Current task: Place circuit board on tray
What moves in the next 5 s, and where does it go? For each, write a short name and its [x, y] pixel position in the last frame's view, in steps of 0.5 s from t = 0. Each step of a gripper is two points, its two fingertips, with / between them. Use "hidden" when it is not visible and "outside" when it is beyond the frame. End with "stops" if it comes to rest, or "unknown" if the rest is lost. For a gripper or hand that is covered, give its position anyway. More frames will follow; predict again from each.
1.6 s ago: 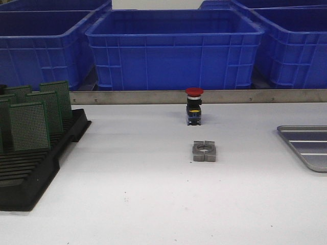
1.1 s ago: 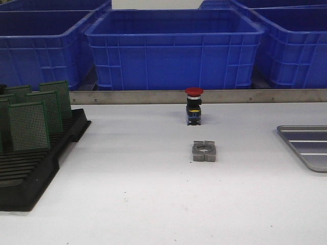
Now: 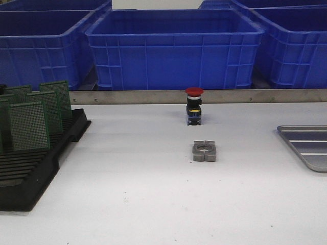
green perforated circuit board: [30, 126] [30, 126] [30, 126] [30, 126] [30, 126] [30, 126] [29, 126] [30, 120] [57, 88] [131, 65] [174, 58]
robot's left gripper: outside outside outside outside [9, 78]/outside [19, 95]/[3, 112] [24, 114]/[10, 129] [15, 123]/[14, 124] [41, 80]/[40, 80] [116, 56]/[116, 56] [159, 59]/[159, 59]

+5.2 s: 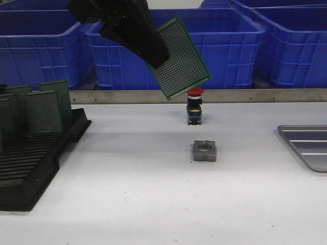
green perforated circuit board: [174, 58] [174, 58] [174, 58] [174, 57] [175, 56] [176, 56] [175, 56] [206, 43] [245, 56] [276, 92] [307, 128]
robot's left gripper: [159, 59]/[159, 59] [159, 59]/[159, 59] [159, 59]/[159, 59] [160, 59]/[160, 59] [161, 58]/[161, 58] [161, 58]/[161, 58] [162, 57]/[161, 58] [168, 50]/[161, 59] stops
robot's right gripper: outside outside outside outside [246, 26]/[253, 29] [192, 56]/[201, 56] [189, 61]/[189, 61] [199, 58]/[199, 58] [320, 35]/[320, 35] outside outside

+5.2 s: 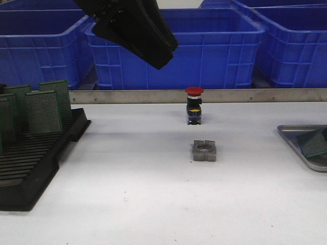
green perforated circuit board: [44, 112] [44, 112] [44, 112] [44, 112] [44, 112] [44, 112] [43, 112] [50, 99] [101, 47] [171, 42] [192, 61]
robot's left gripper: [169, 49]/[163, 58] [169, 49]/[163, 58] [143, 43]/[133, 56] [52, 53]/[39, 67] [42, 77]/[29, 90] [46, 95]/[34, 109] [43, 104]/[37, 110] [42, 97]/[42, 97] [90, 36]/[90, 36] [185, 42]/[185, 42] [207, 75]/[207, 75]
robot's right gripper: outside outside outside outside outside outside outside outside outside outside [317, 80]/outside

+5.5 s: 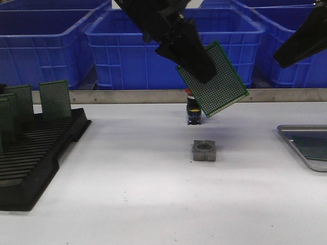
green perforated circuit board: [213, 79] [213, 79] [213, 79] [216, 77] [216, 78] [248, 69] [312, 78] [326, 109] [326, 125] [324, 137] [320, 147]
robot's left gripper: [207, 75]/[207, 75] [207, 75]/[207, 75] [207, 75]/[207, 75] [209, 73]/[209, 73] [210, 71]/[211, 73] [209, 69]/[211, 76] stops
robot's right gripper: [285, 53]/[286, 56] [258, 67]/[256, 67] [239, 71]/[236, 71] [228, 82]/[227, 82] [227, 82]/[227, 82] [248, 78]/[248, 78] outside outside outside outside outside

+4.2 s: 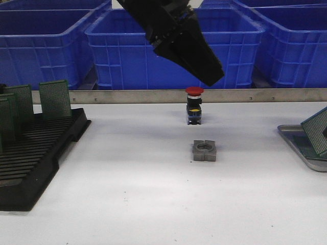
green perforated circuit board: [326, 131] [322, 141] [319, 151] stops
robot's left gripper: [209, 69]/[211, 76] [209, 69]/[211, 76] [209, 69]/[212, 76] outside outside outside outside outside outside stops
robot's right gripper: outside outside outside [310, 59]/outside outside outside outside outside outside outside outside

